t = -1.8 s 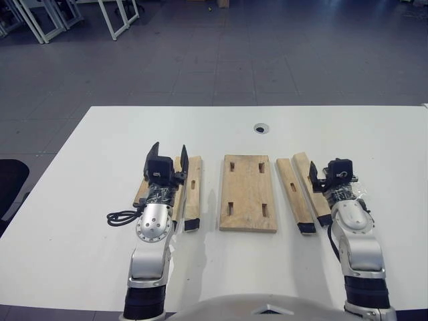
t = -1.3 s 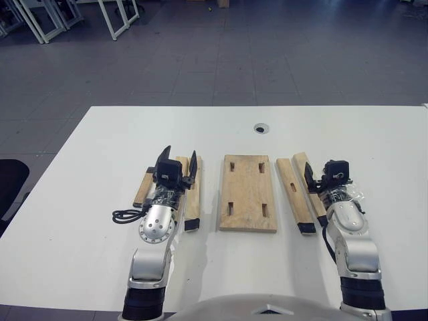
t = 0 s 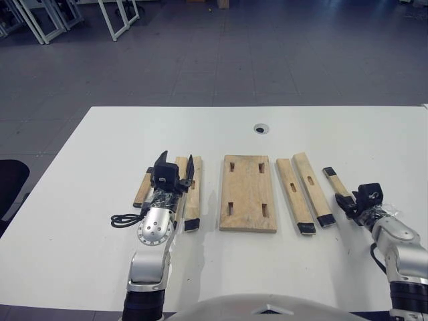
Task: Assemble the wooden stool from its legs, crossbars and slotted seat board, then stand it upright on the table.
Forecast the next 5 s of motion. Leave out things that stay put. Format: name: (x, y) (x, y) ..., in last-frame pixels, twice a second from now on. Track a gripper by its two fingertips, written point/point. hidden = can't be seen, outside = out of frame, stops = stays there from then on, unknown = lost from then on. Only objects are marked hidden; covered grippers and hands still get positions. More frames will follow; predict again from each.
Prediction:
short wooden crossbar with black ends: (340, 188) (327, 179) (267, 149) (249, 166) (246, 168) (226, 178) (177, 175) (159, 170) (160, 170) (158, 173) (154, 173)
slotted wooden leg with black tip: (175, 193) (175, 193) (175, 193) (175, 193) (175, 193) (175, 193) (175, 193) (175, 193) (172, 192) (169, 192) (167, 192)
left gripper: (167, 150)/(191, 154) (183, 147)/(202, 151) (245, 138)/(241, 147) (248, 135)/(241, 146) (240, 141)/(235, 147) (218, 155)/(212, 155) (162, 155)/(166, 154) (140, 150)/(149, 149) stops
right gripper: (336, 194)/(354, 191) (324, 187)/(337, 184) (270, 163)/(280, 153) (254, 179)/(262, 168) (253, 182)/(262, 170) (254, 185)/(265, 170) (265, 186)/(278, 171) (269, 187)/(284, 173) (270, 189)/(284, 174) stops

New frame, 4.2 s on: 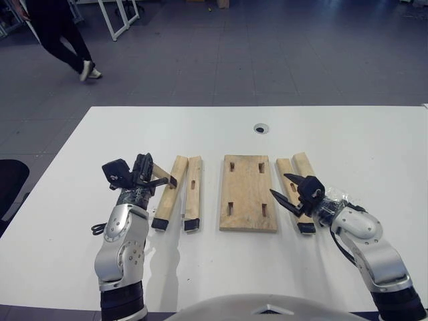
short wooden crossbar with black ends: (160, 173) (156, 173) (151, 171) (171, 160) (180, 156) (179, 155) (180, 155) (183, 155) (187, 155) (191, 155) (202, 161)
slotted wooden leg with black tip: (171, 192) (168, 192) (162, 191) (178, 181) (185, 176) (185, 176) (186, 176) (188, 176) (190, 176) (192, 176) (194, 173)
slotted wooden leg with black tip: (193, 193) (193, 193) (193, 193) (194, 193) (195, 193) (194, 193) (194, 193) (196, 193) (199, 193) (201, 193) (204, 193)
left gripper: (140, 154)/(149, 153) (139, 153)/(147, 152) (138, 150)/(146, 150) (160, 138)/(168, 140) (169, 147)/(183, 149) (136, 72)/(151, 72) (168, 101)/(179, 101) (178, 136)/(189, 136) (178, 164)/(190, 164) (178, 193)/(190, 193) (178, 193)/(191, 194)

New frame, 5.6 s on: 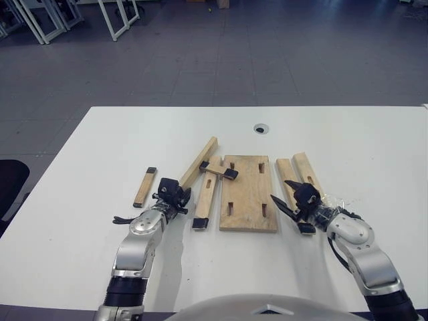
short wooden crossbar with black ends: (219, 170) (191, 124) (204, 13) (252, 33) (231, 46) (225, 65) (219, 78) (216, 83) (223, 78) (243, 65) (276, 86)
slotted wooden leg with black tip: (196, 168) (170, 138) (225, 60) (261, 90) (236, 91) (235, 104) (252, 116) (264, 122) (273, 121) (291, 111) (318, 110)
left gripper: (179, 185)/(191, 188) (165, 162)/(176, 157) (220, 103)/(225, 116) (259, 118)/(259, 136) (226, 122)/(225, 135) (216, 139)/(213, 151) (216, 158)/(220, 167) (217, 167)/(227, 175) (216, 162)/(221, 173) (213, 145)/(208, 162) (222, 152)/(220, 161)
right gripper: (270, 195)/(284, 181) (273, 181)/(289, 171) (275, 144)/(288, 138) (263, 120)/(286, 110) (273, 145)/(281, 138) (270, 157)/(273, 153) (257, 150)/(267, 155) (239, 142)/(252, 156) (232, 135)/(243, 151) (250, 126)/(261, 137) (284, 126)/(285, 133)

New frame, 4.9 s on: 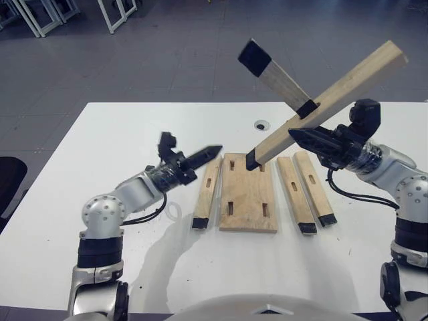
short wooden crossbar with black ends: (280, 80) (261, 111) (253, 133) (264, 136) (268, 135) (259, 138) (259, 137) (260, 137) (260, 138) (260, 138) (264, 143)
slotted wooden leg with black tip: (324, 107) (298, 122) (287, 136) (297, 142) (299, 142) (288, 143) (288, 142) (288, 142) (288, 143) (289, 143) (290, 153)
left gripper: (222, 146)/(218, 153) (222, 178)/(226, 190) (219, 196)/(228, 211) (215, 194)/(223, 209) (214, 193)/(221, 208) (214, 193)/(221, 207) (214, 191)/(221, 205) (214, 191)/(222, 205) (214, 191)/(222, 205) (214, 191)/(222, 205) (195, 187)/(203, 198)
right gripper: (286, 125)/(288, 130) (275, 132)/(273, 142) (273, 140)/(267, 154) (282, 147)/(275, 160) (285, 147)/(279, 159) (280, 150)/(273, 161) (279, 149)/(272, 160) (300, 104)/(296, 107) (322, 59)/(321, 54) (344, 13)/(345, 1) (325, 115)/(341, 108)

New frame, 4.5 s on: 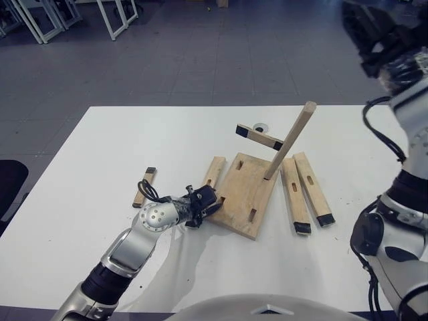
short wooden crossbar with black ends: (260, 138) (264, 143) (266, 146) (264, 144) (278, 147) stops
slotted wooden leg with black tip: (289, 143) (290, 153) (291, 158) (294, 149) (310, 146) (309, 142) stops
slotted wooden leg with black tip: (206, 191) (203, 186) (202, 183) (213, 191) (228, 195) (223, 186) (217, 182) stops
slotted wooden leg with black tip: (296, 196) (296, 196) (296, 196) (299, 197) (311, 198) (314, 198) stops
slotted wooden leg with black tip: (313, 189) (313, 189) (314, 188) (326, 161) (357, 54) (333, 34) (270, 80) (238, 103) (223, 116) (218, 126) (224, 145)
wooden seat board with four slots: (244, 195) (240, 196) (238, 197) (248, 203) (273, 207) (282, 206) stops
left gripper: (214, 191)/(222, 205) (195, 187)/(203, 198) (183, 187)/(192, 196) (206, 201)/(214, 215) (236, 208)/(243, 222) (227, 184)/(236, 195) (216, 145)/(220, 152) (243, 122)/(237, 129) (242, 117)/(235, 123) (231, 125)/(230, 131) (231, 144)/(238, 155)
right gripper: (344, 13)/(345, 1) (325, 115)/(341, 108) (311, 197)/(336, 194) (321, 176)/(340, 174) (350, 76)/(371, 79) (331, 61)/(351, 62) (287, 117)/(300, 112) (271, 145)/(279, 139) (264, 161)/(270, 152) (266, 184)/(272, 169) (273, 212)/(277, 190)

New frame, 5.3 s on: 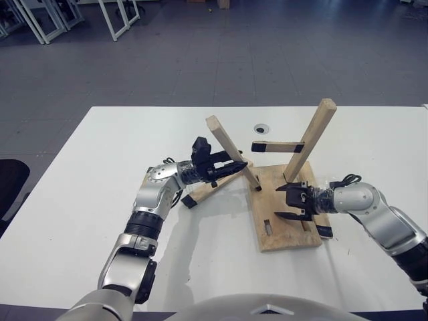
slotted wooden leg with black tip: (235, 154) (227, 153) (234, 149) (243, 146) (243, 145) (250, 147) (256, 149) (257, 150) (256, 145) (254, 140) (253, 139)
wooden seat board with four slots: (282, 206) (282, 206) (282, 206) (281, 206) (280, 207) (286, 207) (291, 208) (291, 208) (288, 204) (284, 199) (283, 197)
left gripper: (241, 152)/(248, 163) (235, 152)/(239, 164) (241, 148)/(245, 161) (248, 146)/(252, 159) (247, 143)/(252, 155) (254, 146)/(258, 158) (260, 148)/(264, 160) (261, 148)/(266, 161) (235, 146)/(244, 159) (207, 143)/(219, 156) (151, 174)/(171, 178)
right gripper: (274, 213)/(276, 190) (279, 219)/(278, 195) (280, 221)/(278, 197) (280, 221)/(278, 197) (278, 215)/(277, 190) (268, 168)/(275, 144) (261, 123)/(276, 98) (277, 82)/(297, 54) (310, 86)/(337, 63) (345, 92)/(379, 76) (346, 126)/(376, 118)

